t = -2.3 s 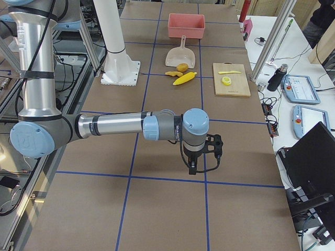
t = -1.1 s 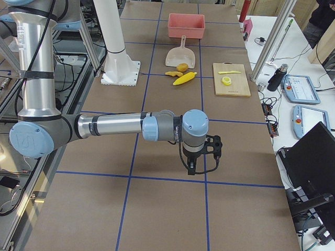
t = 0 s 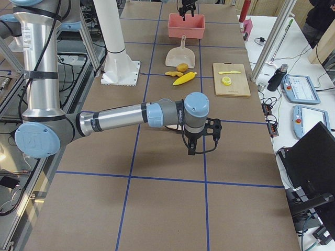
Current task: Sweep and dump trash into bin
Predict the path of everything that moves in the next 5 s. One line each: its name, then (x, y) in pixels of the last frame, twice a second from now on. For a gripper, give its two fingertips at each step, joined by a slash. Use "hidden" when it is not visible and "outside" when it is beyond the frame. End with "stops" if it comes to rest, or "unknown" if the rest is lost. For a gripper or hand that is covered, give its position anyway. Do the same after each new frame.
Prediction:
beige hand brush with black bristles: (180, 128) (180, 128) (180, 128) (180, 128) (180, 128) (180, 128) (181, 124) (183, 120) (183, 113) (182, 103) (182, 95)
robot's left gripper: (192, 18)/(184, 21) (189, 23)/(180, 26) (186, 37)/(176, 37) (188, 42)/(178, 42) stops
robot's right gripper: (192, 133)/(191, 150) (180, 112)/(180, 126) (173, 114)/(174, 127) (168, 116)/(169, 129) (164, 120)/(164, 132) (163, 123)/(163, 132) (163, 124)/(164, 131) (165, 122)/(165, 126) (171, 115)/(171, 119) (169, 106)/(170, 109) (166, 98)/(167, 100)

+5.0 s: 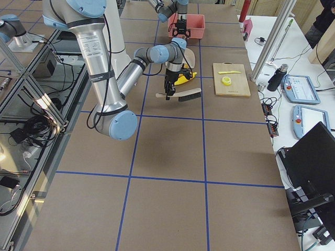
beige hand brush with black bristles: (182, 95) (180, 92) (178, 90) (177, 87) (177, 83) (177, 79) (178, 74) (178, 70) (178, 65) (180, 60) (181, 56)
yellow toy corn cob: (185, 78) (185, 78) (185, 78) (185, 78) (185, 77) (185, 75) (185, 72) (185, 69) (185, 66) (186, 64) (186, 63)
brown toy potato: (182, 67) (182, 67) (182, 67) (182, 67) (182, 67) (182, 67) (182, 65) (183, 62) (183, 60) stops
tan toy ginger root: (174, 74) (174, 74) (174, 74) (174, 74) (174, 73) (175, 72) (173, 70) (171, 68) (170, 66) stops
robot's right gripper: (166, 98)/(167, 101) (166, 94)/(167, 96) (164, 92)/(165, 94) (162, 89)/(162, 91) (162, 86)/(163, 88) (164, 81)/(164, 84) (165, 78)/(165, 80) (164, 71)/(164, 74) (165, 65)/(165, 68) (165, 59)/(165, 62) (166, 52)/(166, 55)

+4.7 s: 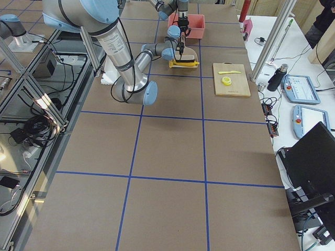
beige hand brush with black bristles: (181, 59) (182, 54) (182, 56) (179, 63) (172, 69) (173, 66) (175, 60) (177, 54) (186, 53) (198, 56) (196, 75)
beige dustpan: (183, 55) (183, 55) (183, 55) (183, 55) (183, 55) (183, 55) (183, 55) (184, 55) (187, 51) (193, 45) (196, 24)
yellow toy corn cob: (186, 63) (186, 63) (186, 63) (186, 63) (186, 63) (187, 62) (187, 62) (188, 61) (192, 57) (199, 50) (201, 28)
robot's left gripper: (183, 42)/(182, 42) (183, 42)/(182, 42) (182, 42)/(182, 42) (182, 42)/(182, 42) (182, 43)/(182, 43) (182, 43)/(182, 43) (182, 43)/(182, 43) (182, 43)/(182, 43) (183, 42)/(182, 42) (187, 37)/(186, 37) (190, 15)/(189, 15)
robot's right gripper: (166, 57)/(165, 60) (167, 50)/(166, 53) (169, 51)/(168, 54) (165, 62)/(165, 65) (159, 69)/(159, 71) (159, 65)/(159, 68) (161, 60)/(161, 63) (162, 55)/(162, 58) (169, 46)/(169, 50) (180, 53)/(180, 56) (185, 71)/(184, 75)

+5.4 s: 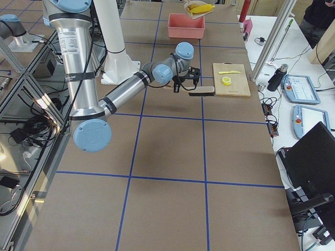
beige hand brush with black bristles: (194, 90) (175, 112) (169, 128) (166, 141) (167, 144) (167, 148) stops
beige dustpan: (197, 7) (193, 5) (188, 6) (185, 6) (185, 8) (184, 9) (182, 24) (180, 40) (177, 57) (177, 61) (177, 61)
yellow toy corn cob: (202, 9) (197, 7) (193, 14) (191, 21) hidden hidden hidden hidden hidden hidden hidden
brown toy potato: (193, 6) (189, 4) (188, 5) (188, 9) (192, 17) (196, 26) stops
tan toy ginger root: (188, 7) (185, 4) (183, 8) (181, 13) hidden hidden hidden hidden hidden hidden hidden
robot's left gripper: (182, 1)/(182, 2) outside outside outside outside outside (175, 12)/(175, 12) (177, 35)/(176, 35) (179, 45)/(178, 45) (179, 47)/(178, 47) (188, 36)/(177, 38)
robot's right gripper: (176, 89)/(175, 92) (156, 111)/(156, 115) (149, 129)/(149, 133) (149, 140)/(149, 144) (149, 144)/(149, 148) (151, 146)/(150, 150) (151, 146)/(150, 151) (153, 139)/(152, 153) (170, 132)/(169, 147) (184, 145)/(182, 160) (192, 157)/(189, 174)

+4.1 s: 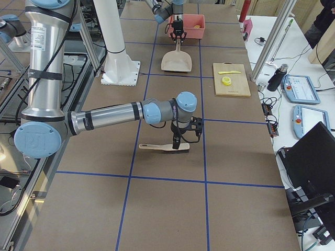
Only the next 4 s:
robot's left gripper: (179, 46)/(178, 46) (182, 46)/(177, 46) (190, 32)/(179, 33) (193, 6)/(186, 11) outside outside outside stops
robot's right gripper: (175, 133)/(174, 148) (187, 149)/(185, 164) (192, 159)/(190, 176) (194, 157)/(193, 175) (193, 155)/(191, 173) (188, 162)/(185, 180) (188, 161)/(185, 179) (190, 158)/(187, 176) (190, 158)/(187, 176)

